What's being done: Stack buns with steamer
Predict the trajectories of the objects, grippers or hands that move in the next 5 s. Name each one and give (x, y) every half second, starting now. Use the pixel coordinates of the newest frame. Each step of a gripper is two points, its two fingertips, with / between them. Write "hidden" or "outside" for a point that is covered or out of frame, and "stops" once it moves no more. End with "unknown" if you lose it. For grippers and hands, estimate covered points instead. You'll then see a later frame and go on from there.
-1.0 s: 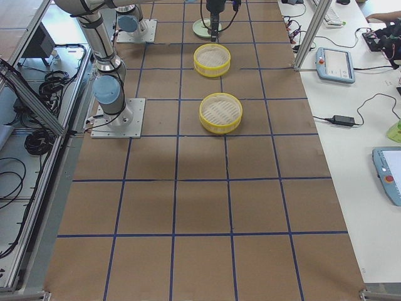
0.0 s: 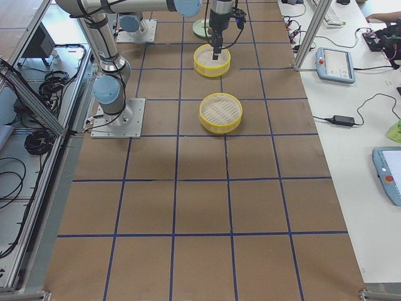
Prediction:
yellow steamer basket: (221, 113) (221, 113) (221, 113) (221, 113) (221, 113) (221, 112) (221, 110) (222, 101) (221, 90) (219, 76) (216, 63)
right gripper: (214, 60)/(217, 59) (211, 85)/(213, 84) (211, 106)/(213, 105) (218, 122)/(220, 119) (225, 134)/(225, 131) (226, 132)/(227, 129) (228, 128)/(228, 126) (228, 119)/(229, 116) (226, 105)/(227, 103) (222, 90)/(223, 88) (218, 75)/(219, 72)

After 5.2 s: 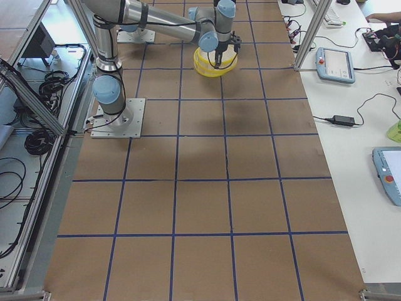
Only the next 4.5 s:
brown bun: hidden hidden hidden hidden hidden hidden hidden (218, 41) (220, 47) (222, 53)
left gripper: (212, 28)/(213, 26) (212, 27)/(213, 25) (212, 27)/(213, 25) (212, 27)/(213, 25) (212, 27)/(213, 25) (213, 28)/(214, 26) (214, 29)/(216, 27) (217, 39)/(218, 37) (215, 33)/(216, 31) (213, 27)/(214, 25)
right gripper: (217, 68)/(217, 66) (215, 67)/(215, 64) (212, 65)/(213, 62) (211, 64)/(212, 61) (211, 65)/(212, 61) (211, 59)/(211, 56) (210, 50)/(211, 47) (210, 43)/(211, 41) stops

